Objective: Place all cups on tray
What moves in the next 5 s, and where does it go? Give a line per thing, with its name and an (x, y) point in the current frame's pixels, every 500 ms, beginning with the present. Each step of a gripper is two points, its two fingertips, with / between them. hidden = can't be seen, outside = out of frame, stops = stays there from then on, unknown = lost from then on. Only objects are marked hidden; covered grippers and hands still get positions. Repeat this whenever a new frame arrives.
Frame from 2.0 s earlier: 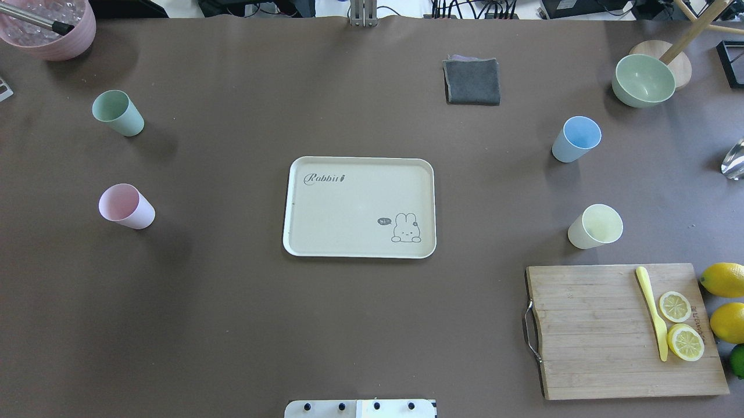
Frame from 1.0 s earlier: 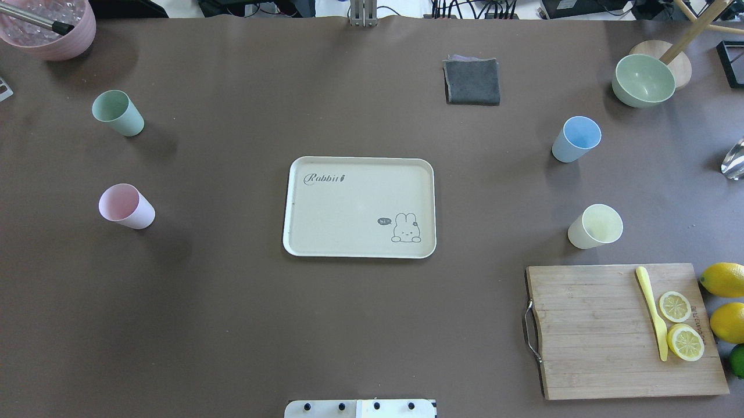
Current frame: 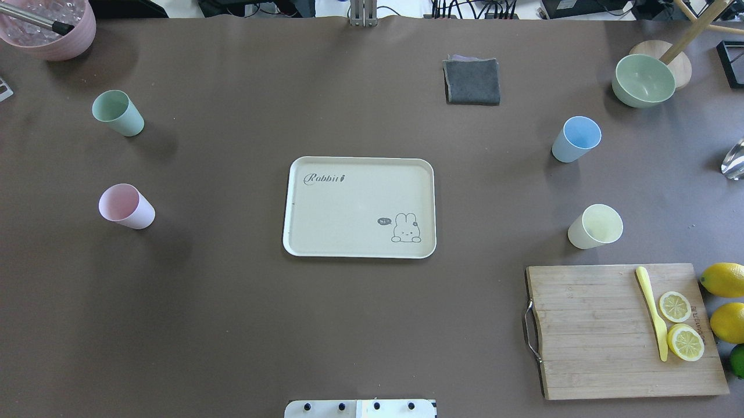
green cup: (119, 113) (119, 113) (119, 113) (119, 113) (119, 113) (119, 113) (122, 115) (159, 92) (253, 118) (292, 145) (313, 160)
robot's left gripper: outside outside outside/(20, 77) (50, 89)/(89, 96) (61, 98)/(95, 105) (77, 103)/(105, 110) (105, 114)/(107, 114) (138, 92)/(140, 92) (236, 121)/(238, 121) (287, 151)/(289, 150) (297, 162)/(299, 162)
robot's right gripper: outside outside (709, 128)/outside (703, 130)/outside stops

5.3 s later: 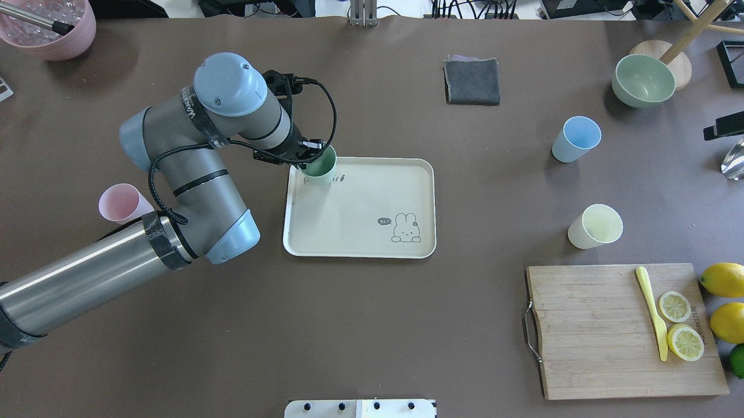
pink cup: (127, 206) (127, 206) (127, 206) (127, 206) (127, 206) (127, 206) (130, 206) (171, 206) (223, 205) (275, 204) (288, 207)
robot's left gripper: (299, 164)/(301, 164) (252, 142)/(287, 142) (155, 130)/(197, 135) (87, 160)/(129, 171) (68, 176)/(109, 188) (80, 184)/(117, 194) (111, 203)/(124, 206) (134, 195)/(135, 195) (191, 181)/(193, 182) (259, 203)/(260, 203) (285, 208)/(290, 208)

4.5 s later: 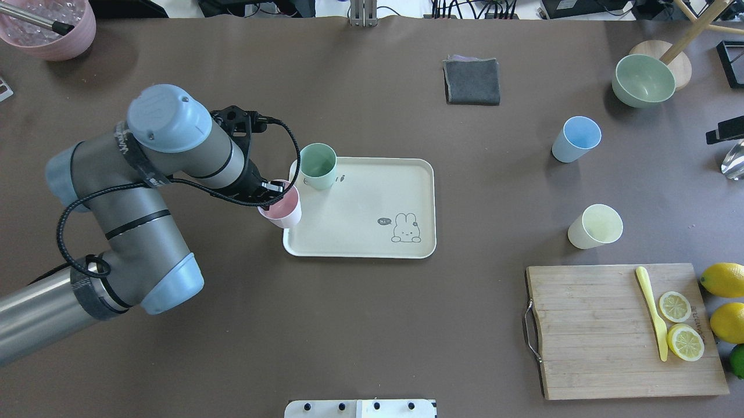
pink cup: (280, 204) (288, 207) (297, 210) (303, 212) stops
blue cup: (577, 138) (577, 138) (577, 138) (577, 138) (577, 138) (575, 138) (563, 137) (522, 128) (436, 145) (408, 166) (407, 167)
robot's left gripper: (263, 204)/(265, 204) (285, 208)/(291, 208) (251, 179)/(287, 181) (152, 119)/(198, 128) (121, 108)/(168, 120) stops
robot's right gripper: (708, 137)/outside (708, 137)/outside (697, 127)/(741, 127) (649, 107)/(692, 107) (590, 115)/(630, 117) (579, 135)/(615, 135) (570, 139)/(582, 140) (534, 132)/(535, 132) (444, 150)/(446, 151) (419, 167)/(422, 168) (414, 145)/(450, 156)

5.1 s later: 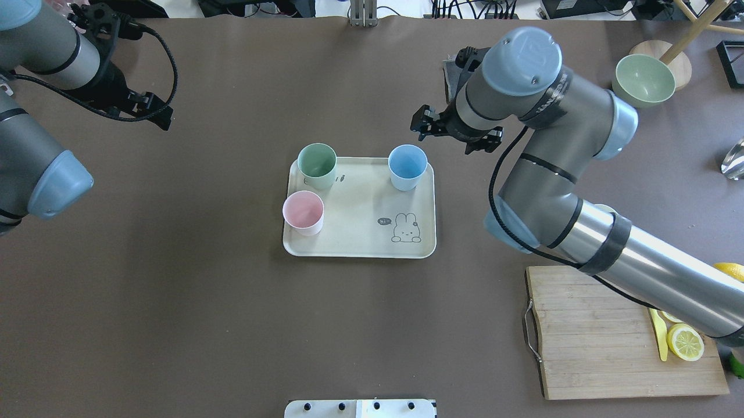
pale yellow cup: (595, 226) (595, 226) (595, 226) (595, 226) (595, 226) (570, 213) (491, 206) (425, 207) (409, 212) stops
robot's left gripper: (119, 113)/(165, 125) (117, 115)/(163, 127) (118, 115)/(164, 127) (118, 115)/(164, 127) (118, 116)/(164, 128) (118, 116)/(165, 128) (119, 117)/(165, 128) (119, 117)/(165, 128) (119, 117)/(165, 128) (117, 118)/(163, 129) (55, 102)/(103, 118)
robot's right gripper: (425, 138)/(466, 149) (533, 157)/(579, 161) (598, 201)/(642, 201) (607, 219)/(649, 218) (599, 219)/(623, 218) (583, 210)/(585, 210) (500, 200)/(502, 200) (437, 209)/(439, 209) (410, 201)/(435, 205) (420, 178)/(465, 185) (511, 139)/(560, 138)

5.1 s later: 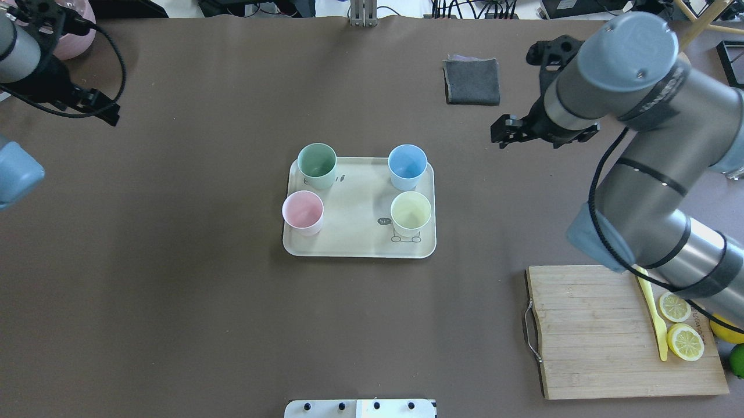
robot's left gripper: (19, 91)/(69, 109) outside outside outside outside stops
robot's right gripper: (542, 129)/(592, 126) (708, 116)/outside outside outside outside outside stops

